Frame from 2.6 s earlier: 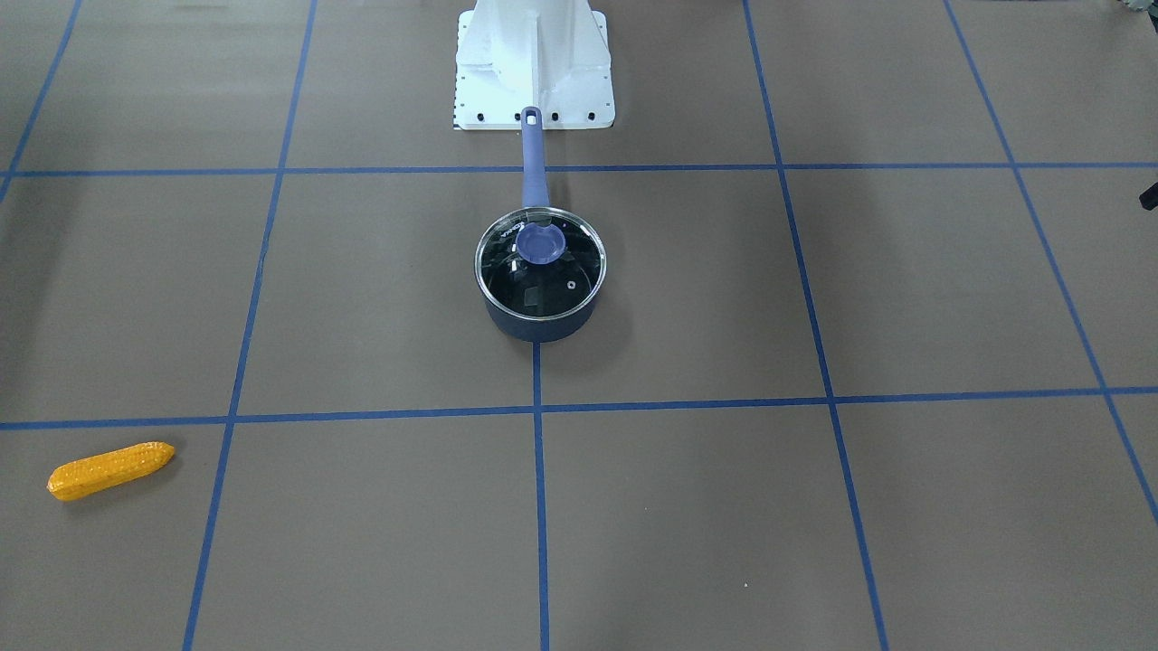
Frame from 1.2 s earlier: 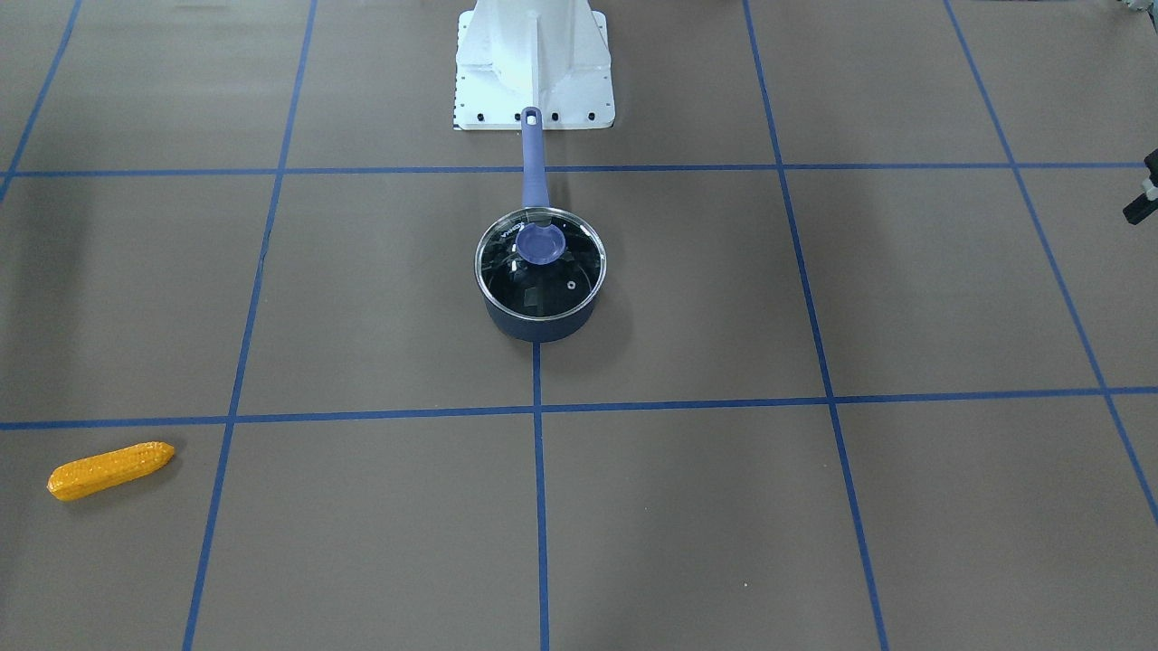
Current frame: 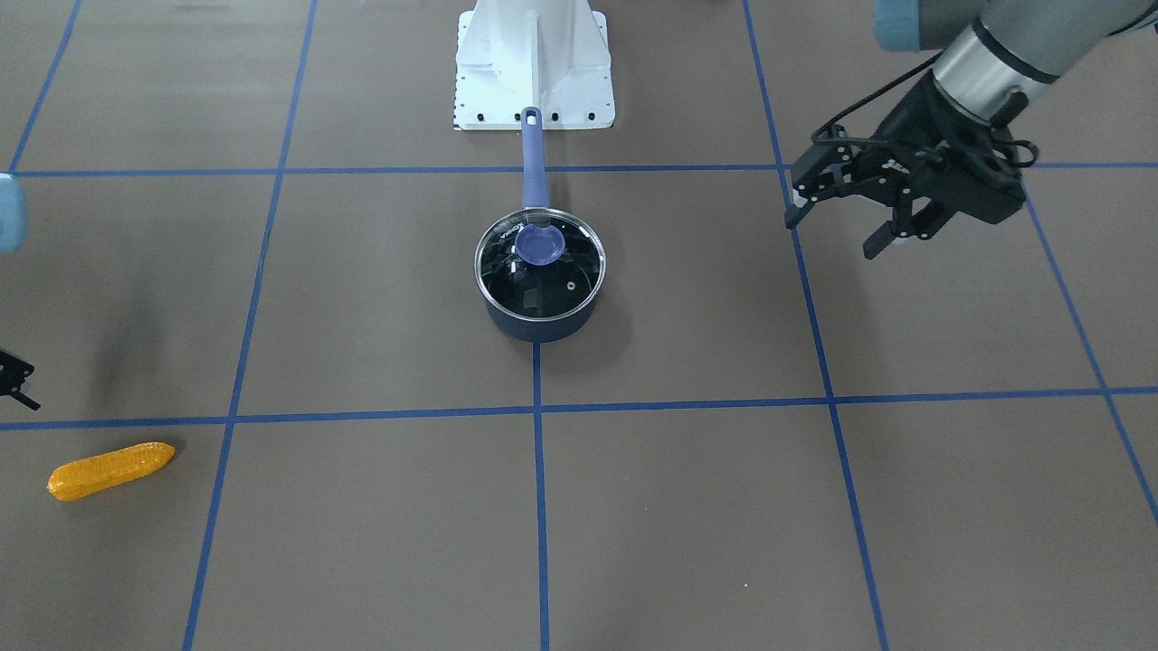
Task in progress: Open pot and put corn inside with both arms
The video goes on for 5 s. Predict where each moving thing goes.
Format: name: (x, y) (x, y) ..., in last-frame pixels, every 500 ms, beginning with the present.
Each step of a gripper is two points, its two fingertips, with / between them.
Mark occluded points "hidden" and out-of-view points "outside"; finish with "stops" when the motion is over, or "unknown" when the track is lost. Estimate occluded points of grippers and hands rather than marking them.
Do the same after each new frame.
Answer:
yellow corn cob: (110, 470) (110, 470) (110, 470) (110, 470) (110, 470) (110, 470) (110, 470) (114, 469) (100, 464) (53, 452) (27, 445)
robot's left gripper: (862, 253)/(789, 224) (743, 212)/(669, 187) (679, 205)/(607, 183) (673, 203)/(601, 182) (673, 201)/(600, 180) (673, 201)/(600, 180) (673, 201)/(600, 179) (672, 200)/(599, 179) (672, 200)/(599, 179) (669, 201)/(596, 180) (625, 229)/(551, 212)
robot's right gripper: (6, 414)/outside (40, 445)/outside (93, 445)/(38, 520) (115, 445)/(66, 517) (121, 450)/(76, 521) (124, 449)/(80, 518) (126, 450)/(88, 511) (124, 457)/(94, 505) (120, 472)/(101, 500) (85, 480)/(57, 512) (12, 424)/outside

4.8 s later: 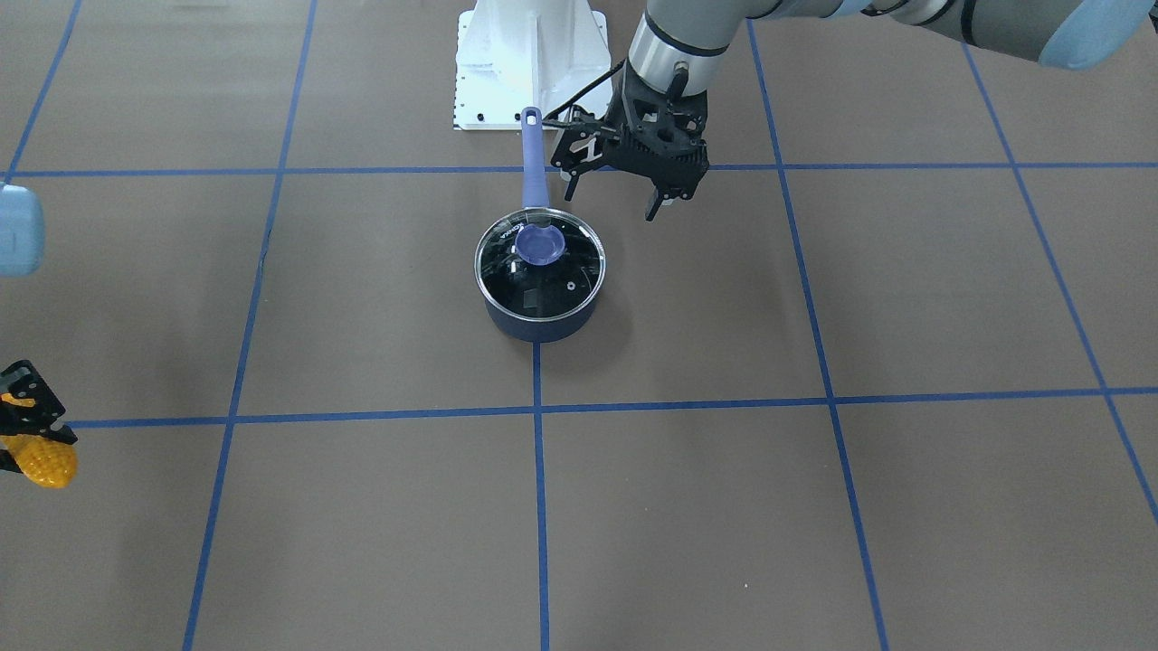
yellow corn cob: (27, 445) hidden hidden hidden hidden hidden hidden hidden (7, 389) (100, 389) (218, 385)
glass lid with blue knob: (539, 260) (539, 260) (539, 260) (539, 261) (537, 261) (536, 262) (541, 260) (552, 255) (562, 250) (612, 257) (675, 268)
robot's left gripper: (648, 214)/(574, 195) (601, 249)/(528, 235) (581, 262)/(512, 248) (574, 251)/(507, 237) (570, 247)/(505, 233) (563, 248)/(510, 237) (560, 248)/(513, 238) (561, 242)/(513, 231) (577, 236)/(528, 224) (638, 241)/(590, 226) (700, 256)/(652, 239)
robot's right gripper: (48, 448)/(14, 476) outside outside outside outside outside outside outside outside (93, 412)/(55, 425) (232, 409)/(196, 418)

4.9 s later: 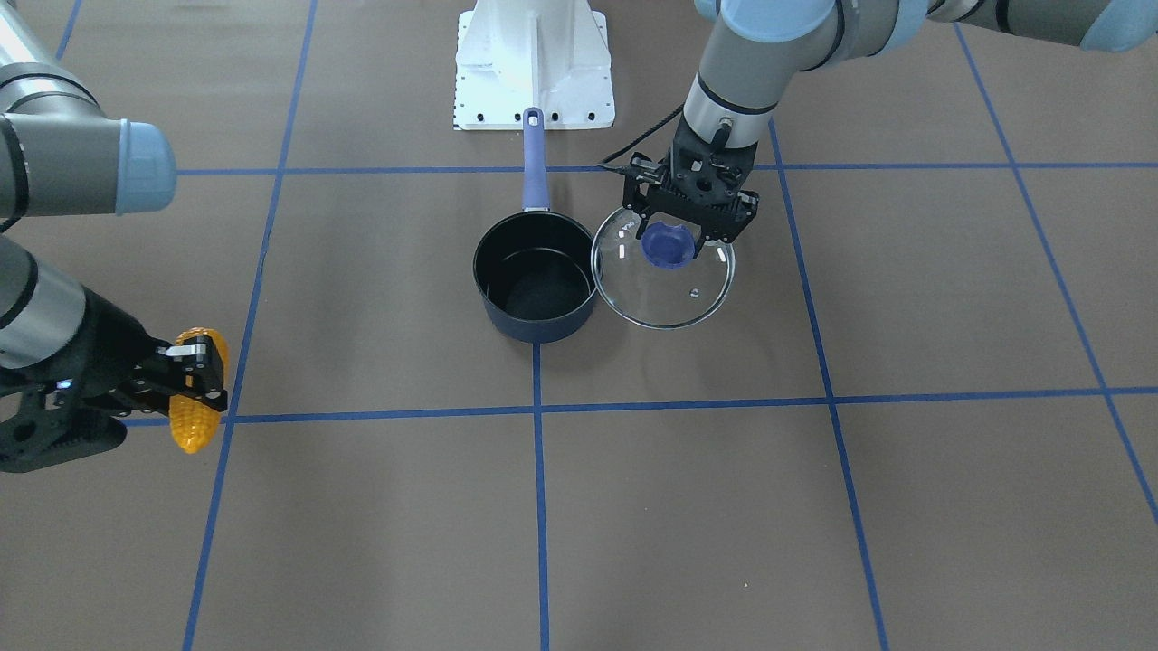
yellow corn cob: (197, 389) (326, 363) (429, 338) (486, 313) (542, 288) (543, 284) (537, 283) (532, 284) (528, 288) stops
glass lid with blue knob: (662, 264) (745, 287) (818, 308) (872, 326) (926, 344) (936, 348) (940, 351) (938, 355) (928, 360) stops
robot's left gripper: (690, 253)/(642, 236) (769, 279)/(721, 260) (858, 304)/(812, 283) (918, 340)/(876, 317) (962, 343)/(922, 320) (972, 349)/(932, 326) (974, 352)/(934, 328) (975, 352)/(934, 328) (976, 353)/(933, 327) (986, 356)/(934, 325) (990, 356)/(937, 324)
robot's right gripper: (208, 410)/(171, 419) (353, 391)/(320, 397) (466, 357)/(434, 360) (531, 328)/(501, 331) (560, 312)/(531, 314) (564, 305)/(536, 308) (550, 306)/(522, 308) (543, 304)/(514, 306) (544, 302)/(512, 305) (561, 289)/(499, 295) (549, 239)/(476, 248)

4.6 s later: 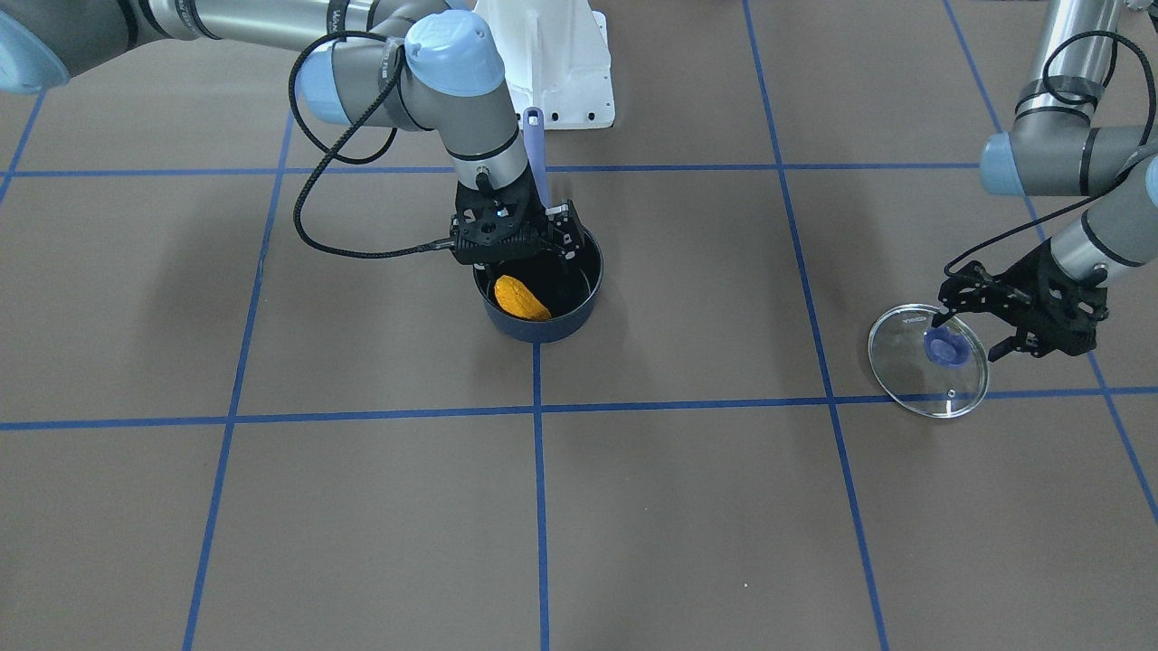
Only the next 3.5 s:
yellow corn cob: (518, 293) (533, 290) (550, 285) stops
robot's left gripper: (988, 357)/(936, 325) (990, 356)/(937, 323) (1041, 355)/(984, 320) (1126, 350)/(1062, 315) outside/(1138, 306) outside outside outside
robot's right gripper: (562, 277)/(495, 285) (538, 230)/(464, 239) (418, 256)/(334, 266) (173, 286)/(77, 305) outside outside outside outside

